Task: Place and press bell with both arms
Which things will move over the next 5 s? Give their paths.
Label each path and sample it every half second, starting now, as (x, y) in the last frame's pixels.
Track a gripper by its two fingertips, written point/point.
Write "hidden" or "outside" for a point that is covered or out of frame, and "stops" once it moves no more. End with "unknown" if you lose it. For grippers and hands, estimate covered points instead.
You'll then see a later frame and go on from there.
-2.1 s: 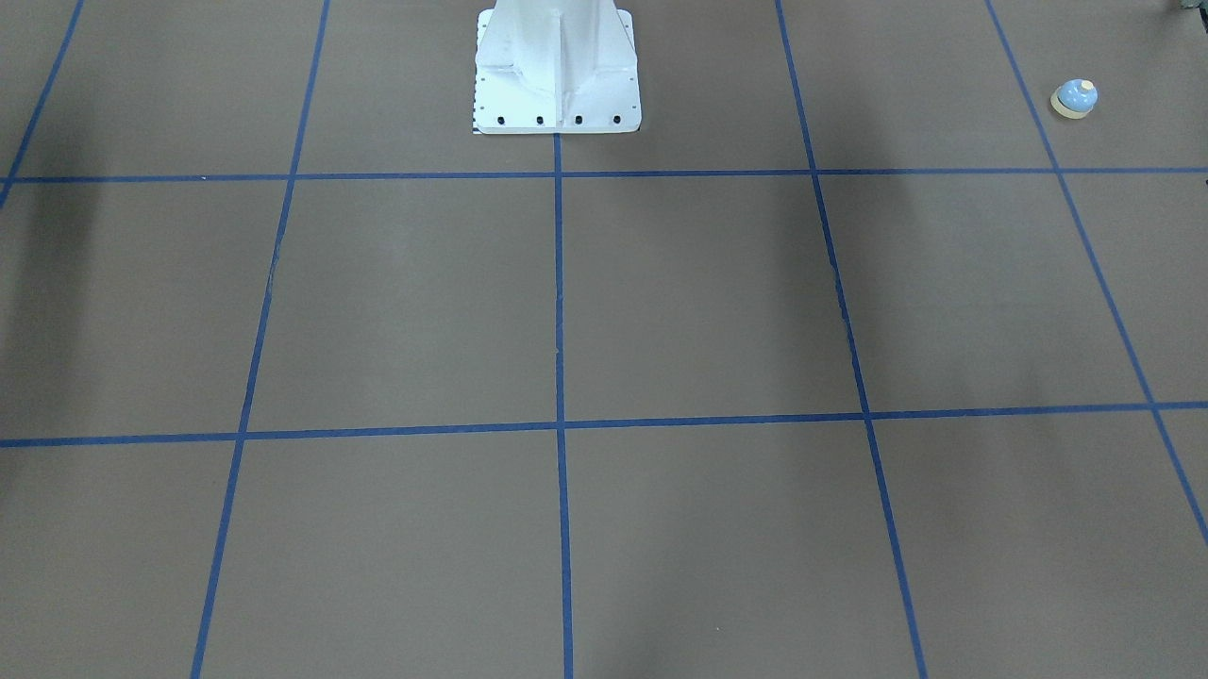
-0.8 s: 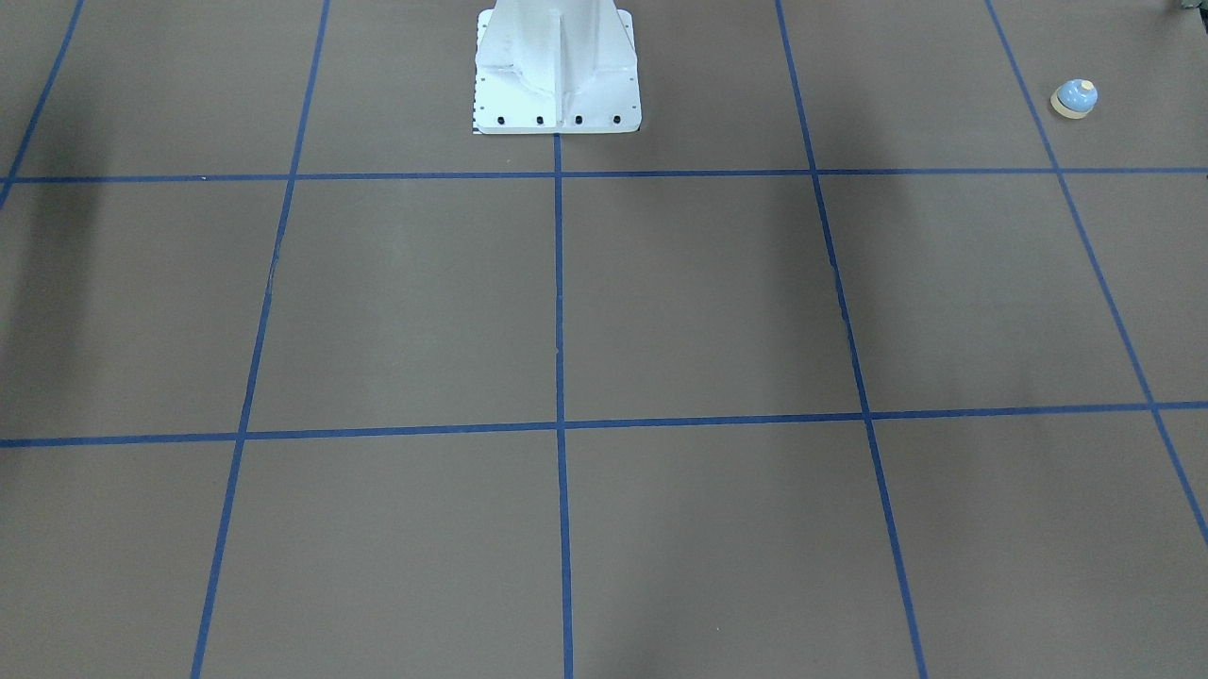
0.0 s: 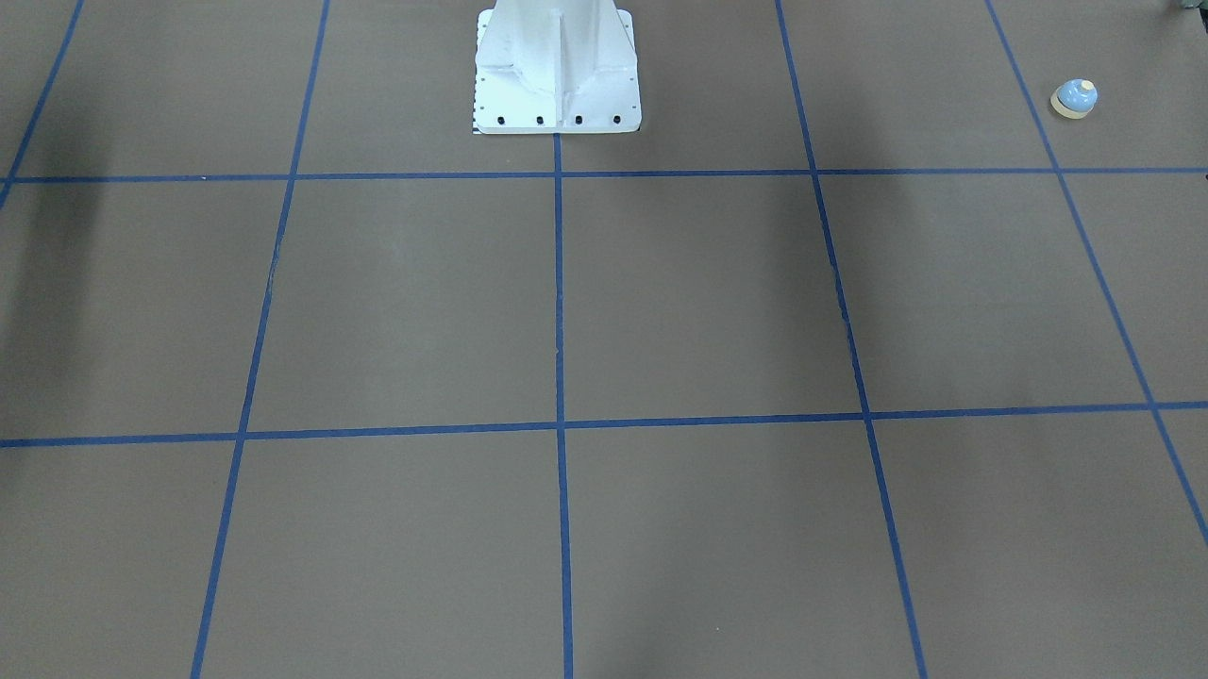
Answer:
robot's left gripper: outside outside/(1196, 183) (1188, 199)/(1125, 191) (1151, 179)/(1095, 169) (1139, 125)/(1086, 115) (1123, 114)/(1070, 109) (1113, 112)/(1060, 106) (1107, 110)/(1054, 102) stops

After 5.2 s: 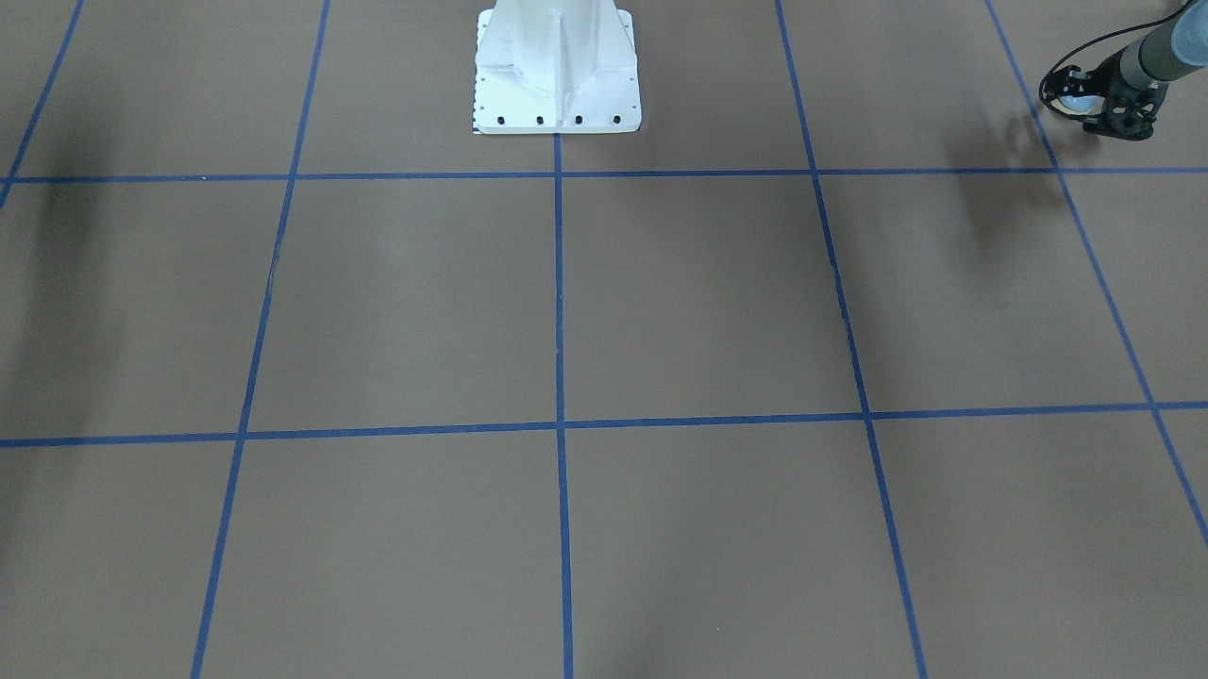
small blue bell: (1074, 98) (1074, 98) (1074, 98) (1057, 103) (1035, 110) (1013, 133) (982, 205) (871, 252) (765, 293) (684, 300) (604, 307)
robot's left gripper: (1103, 107)/(1051, 97) (1101, 106)/(1051, 96) (1093, 105)/(1054, 97) (1085, 82)/(1051, 71) (1053, 84)/(1021, 71) (1020, 147)/(985, 131) (1000, 223)/(961, 207) (927, 283)/(881, 269) (785, 298)/(735, 291) (653, 308)/(604, 308) (599, 309)/(553, 309)

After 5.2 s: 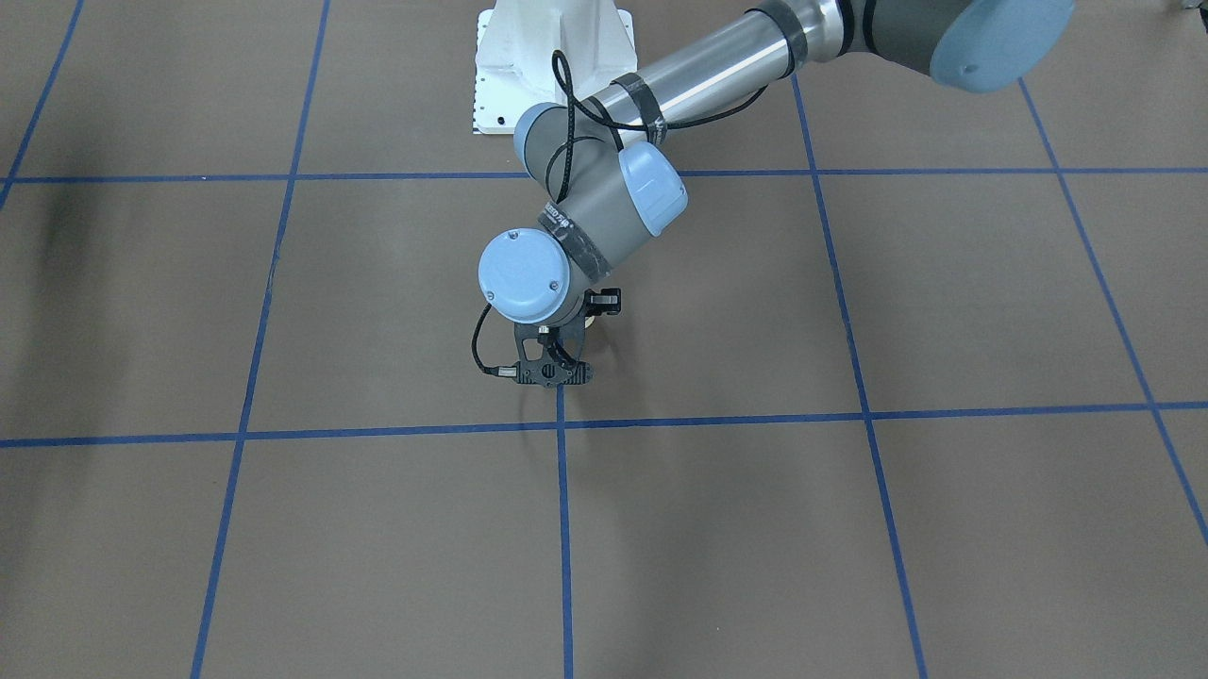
robot's left gripper: (596, 308)/(550, 307) (589, 304)/(545, 303) (583, 303)/(539, 302) (584, 304)/(531, 301) (599, 323)/(530, 320) (718, 330)/(644, 329) (874, 314)/(801, 308) (954, 299)/(882, 290) stops
robot's right gripper: outside outside outside outside outside (165, 333)/(82, 348) (417, 305)/(361, 315) (523, 297)/(523, 297) (550, 292)/(550, 292) stops

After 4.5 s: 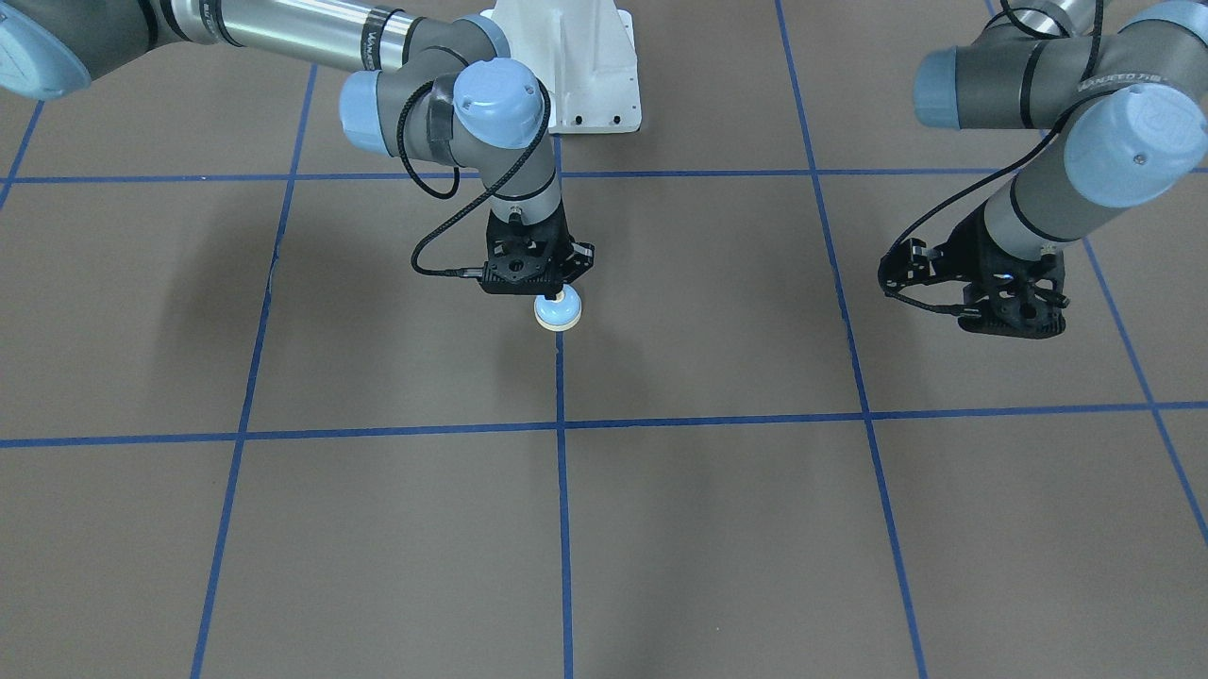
robot's left gripper: (961, 297)/(889, 289) (960, 296)/(888, 288) (964, 297)/(892, 288) (1002, 294)/(928, 285) (1146, 281)/(1067, 266) outside/(1193, 243) outside stops
robot's right gripper: (551, 292)/(551, 292) (551, 293)/(551, 293) (552, 288)/(552, 288) (410, 295)/(410, 295) (141, 317)/(141, 317) outside outside outside stops

